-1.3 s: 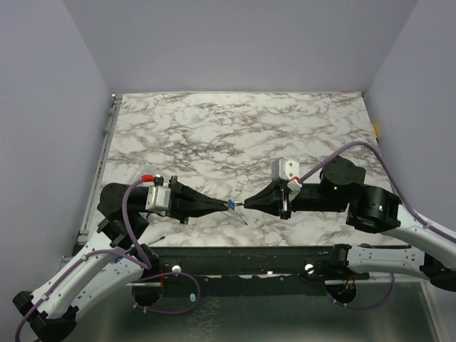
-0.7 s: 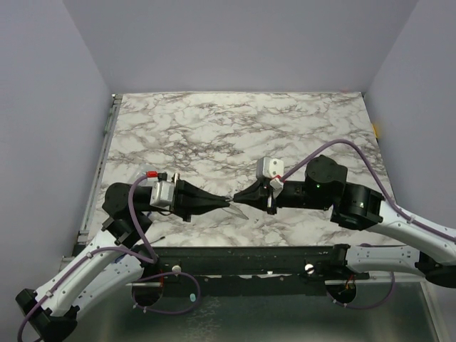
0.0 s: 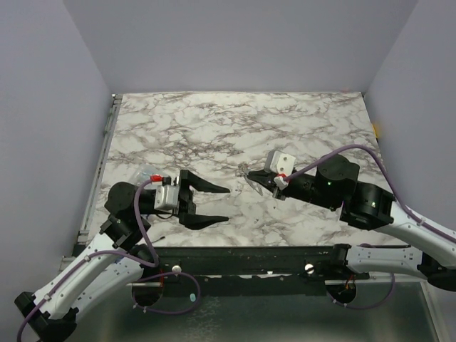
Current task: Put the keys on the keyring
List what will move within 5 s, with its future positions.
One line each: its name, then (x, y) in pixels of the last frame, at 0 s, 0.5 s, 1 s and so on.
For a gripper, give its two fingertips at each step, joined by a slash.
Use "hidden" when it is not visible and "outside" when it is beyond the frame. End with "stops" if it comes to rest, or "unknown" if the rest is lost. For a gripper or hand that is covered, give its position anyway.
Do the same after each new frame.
flat metal keyring holder with small rings: (251, 182) (240, 200) (235, 193) (241, 201) (243, 203) (234, 200) (227, 189) (218, 185) (212, 189) (215, 175) (226, 177)
key with blue tag: (245, 172) (244, 184) (237, 180) (234, 187) (231, 191) (225, 188) (215, 175) (196, 171) (185, 175) (196, 167) (214, 176)
robot's left gripper: (230, 191)/(229, 216) (225, 175)/(230, 198) (226, 173)/(233, 194) (228, 171)/(235, 191) (234, 175)/(240, 200) (239, 196)/(239, 198) (231, 176)/(232, 178) (217, 170)/(218, 172) (207, 175)/(207, 177) (199, 162)/(198, 185) (172, 154)/(163, 155)
robot's right gripper: (247, 174)/(247, 174) (247, 177)/(247, 177) (241, 179)/(241, 179) (242, 180)/(242, 180) (238, 189)/(238, 189) (234, 190)/(234, 190) (236, 186)/(252, 160) (228, 197)/(240, 169) (220, 189)/(222, 180) (214, 183)/(214, 183) (243, 188)/(243, 188)

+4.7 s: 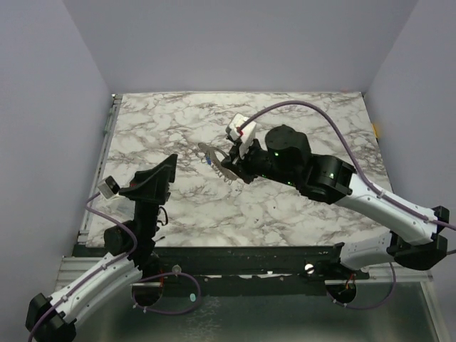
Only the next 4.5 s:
flat metal keyring holder with small rings: (219, 162) (231, 189) (226, 204) (219, 217) (225, 219) (229, 217) stops
key with blue tag: (207, 160) (220, 189) hidden (200, 231) (207, 230) (211, 228) stops
robot's left gripper: (176, 154)/(171, 164) (173, 147)/(161, 149) (160, 149)/(145, 154) (158, 147)/(144, 154) (161, 146)/(147, 153) (165, 145)/(153, 151) (165, 145)/(153, 150) (177, 148)/(177, 147) (185, 149)/(206, 146) (188, 156)/(213, 161)
robot's right gripper: (223, 162)/(223, 162) (245, 198)/(245, 198) (226, 202)/(226, 202) (214, 214)/(214, 214) (226, 218)/(226, 218) (233, 211)/(238, 202) (234, 198)/(243, 186) (244, 170)/(259, 159) (259, 169)/(280, 161) (269, 172)/(291, 165)

